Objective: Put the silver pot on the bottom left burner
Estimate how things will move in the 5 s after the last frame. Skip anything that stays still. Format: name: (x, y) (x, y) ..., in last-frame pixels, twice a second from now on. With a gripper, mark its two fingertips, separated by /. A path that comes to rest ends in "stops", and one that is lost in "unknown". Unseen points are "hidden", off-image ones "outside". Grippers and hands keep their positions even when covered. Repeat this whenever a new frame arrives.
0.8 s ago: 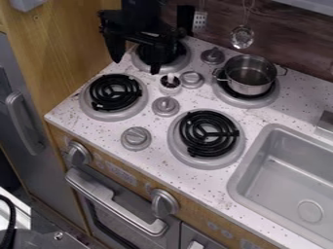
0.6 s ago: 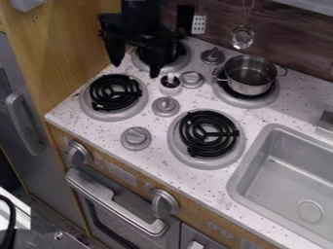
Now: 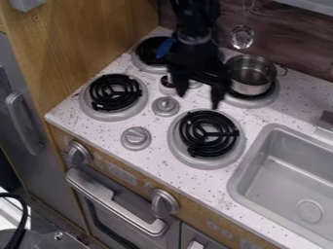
silver pot: (250, 75) (250, 75) (250, 75) (246, 70) (245, 68) (245, 68) (245, 68) (242, 69) (236, 72) (197, 66) (146, 65)
black robot gripper: (181, 96)/(214, 109) (231, 95)/(257, 108) (251, 78)/(275, 92) (250, 88)/(275, 103) (247, 96)/(271, 111) (248, 80)/(271, 94) (247, 75)/(268, 90) (247, 77)/(262, 89) (247, 85)/(253, 91) (215, 75)/(220, 81) (166, 72)/(171, 77)

